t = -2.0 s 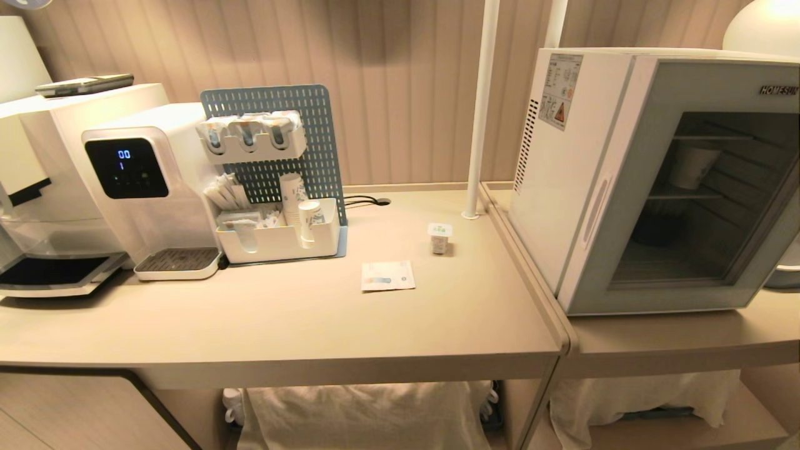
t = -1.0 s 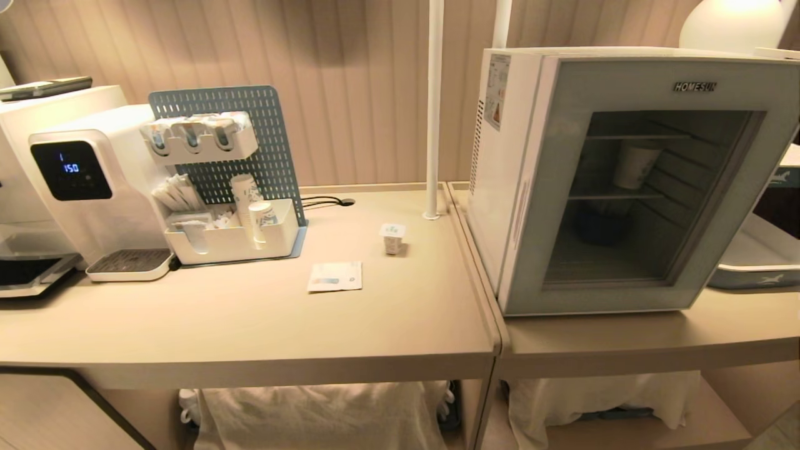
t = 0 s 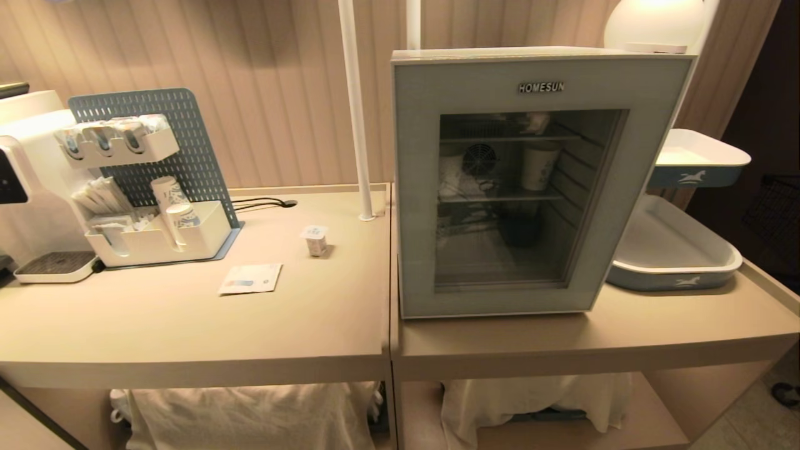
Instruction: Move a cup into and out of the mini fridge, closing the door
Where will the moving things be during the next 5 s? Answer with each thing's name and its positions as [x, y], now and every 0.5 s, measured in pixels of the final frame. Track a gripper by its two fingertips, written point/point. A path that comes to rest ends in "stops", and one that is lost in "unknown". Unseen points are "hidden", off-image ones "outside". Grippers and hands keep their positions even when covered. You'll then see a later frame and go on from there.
mini fridge glass door: [525, 191] [487, 191] [450, 191] stops
small white sealed cup: [315, 240] [296, 239] [276, 239] stops
left gripper: outside outside outside outside outside outside outside [121, 234]/[113, 229] [202, 234]/[191, 225] [283, 234]/[268, 220] [336, 235]/[321, 219]

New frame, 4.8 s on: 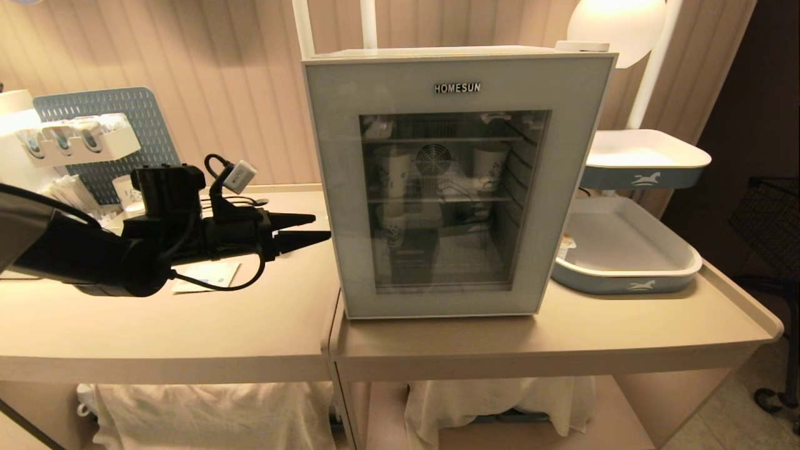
mini fridge glass door: [451, 193] [451, 193] [452, 193] [455, 197] [462, 208] [484, 221] [566, 241] [649, 261] [666, 265] stops
left gripper: [331, 234]/[315, 217] [342, 237]/[329, 222] [345, 241]/[331, 226] [348, 253]/[333, 235] [348, 293]/[340, 262] [355, 335]/[351, 296] [384, 387]/[374, 366] [413, 440]/[398, 436] outside outside outside

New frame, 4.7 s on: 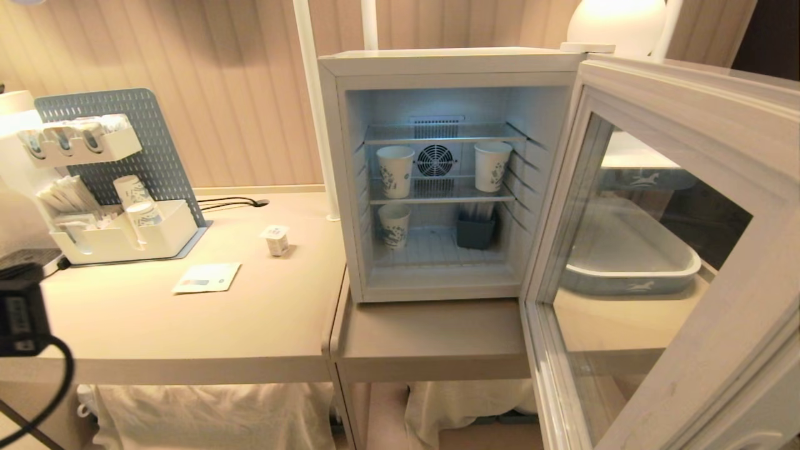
mini fridge glass door: [668, 265] [666, 265] [665, 265] [665, 265] [646, 252] [619, 227] [613, 208] [634, 196] [666, 204] [684, 193] [693, 182]
small white sealed cup: [276, 240] [276, 240] [276, 240] [276, 240] [281, 232] [292, 219] [312, 209] [339, 201] [343, 208] [366, 202] [385, 194]

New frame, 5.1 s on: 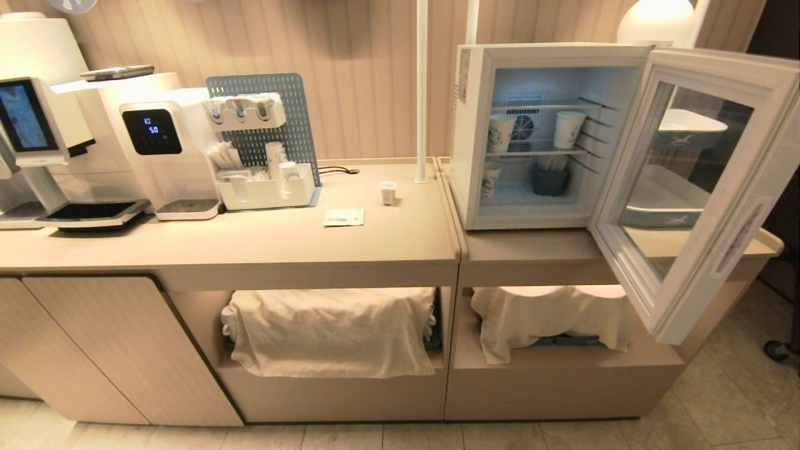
mini fridge glass door: [694, 180] [711, 180] [721, 187] [744, 208] [765, 231] [778, 248] [784, 261] [786, 266] [786, 266] [786, 266] [793, 304]
small white sealed cup: [388, 193] [399, 193] [404, 197] [406, 210] [420, 226] [439, 230] [460, 230] [467, 230] [466, 230] [466, 230] [471, 243]

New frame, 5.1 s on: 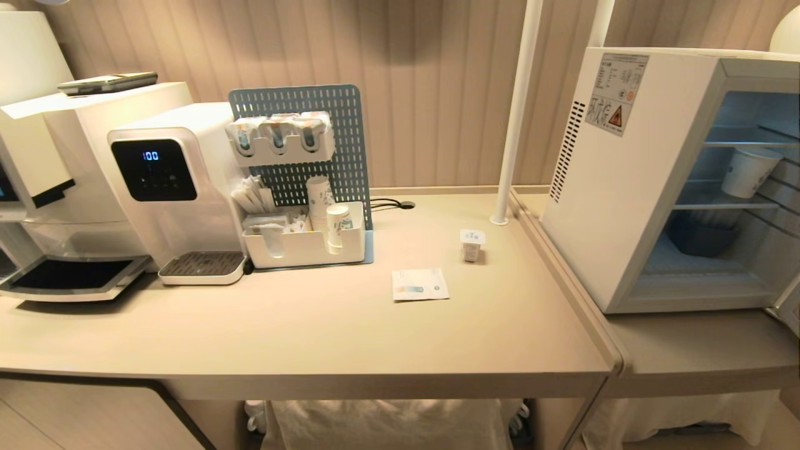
small white sealed cup: [471, 245] [473, 247] [476, 234] [481, 218] stops
right gripper: outside outside outside outside outside outside [702, 349]/[708, 345] [586, 318]/[592, 314] [506, 261]/[529, 254] [485, 239]/[520, 233] [474, 232]/[510, 227]

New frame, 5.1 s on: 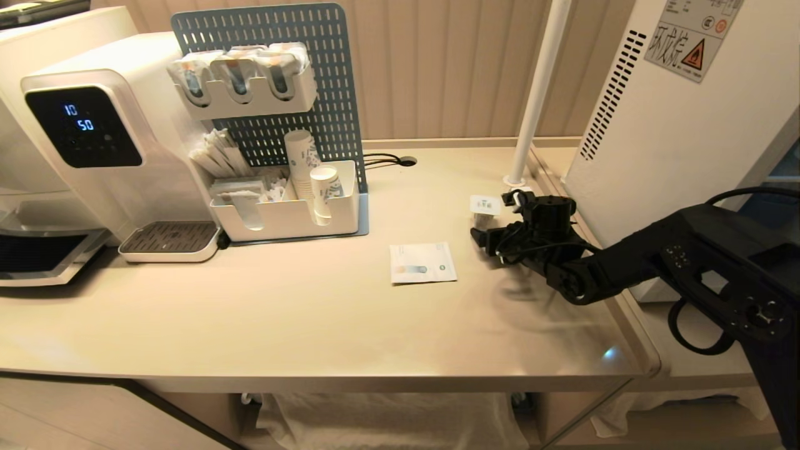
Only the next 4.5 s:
small white sealed cup: [484, 214] [485, 214] [486, 214] [488, 214] [505, 208] [555, 191] [628, 169] hidden hidden hidden
right gripper: [471, 230]/[508, 225] [471, 226]/[504, 222] [471, 222]/[501, 220] [472, 219]/[498, 217] [489, 215]/[515, 213] [535, 199]/[565, 197] [602, 179]/[638, 176] outside outside outside

